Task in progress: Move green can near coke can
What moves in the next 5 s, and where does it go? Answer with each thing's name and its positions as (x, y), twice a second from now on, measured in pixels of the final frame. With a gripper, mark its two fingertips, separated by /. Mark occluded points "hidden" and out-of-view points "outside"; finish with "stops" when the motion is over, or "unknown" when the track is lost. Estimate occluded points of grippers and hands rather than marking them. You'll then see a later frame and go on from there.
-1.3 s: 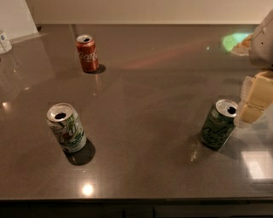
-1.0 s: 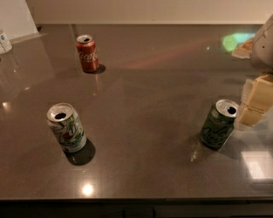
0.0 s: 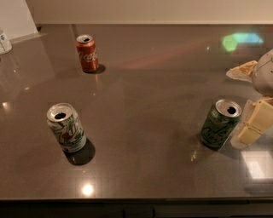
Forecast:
green LaCroix can: (220, 125) (220, 125) (220, 125) (218, 126) (209, 113) (194, 95) (174, 78) (153, 64) (135, 61) (122, 58) (114, 57)
robot gripper: (227, 74)/(235, 145) (225, 83)/(231, 147) (223, 92)/(228, 149) (216, 100)/(218, 136) (208, 92)/(205, 119) (194, 76)/(189, 99) (172, 61)/(167, 81) (150, 50)/(145, 66) (133, 47)/(128, 61) (119, 44)/(114, 57) (110, 43)/(106, 57)

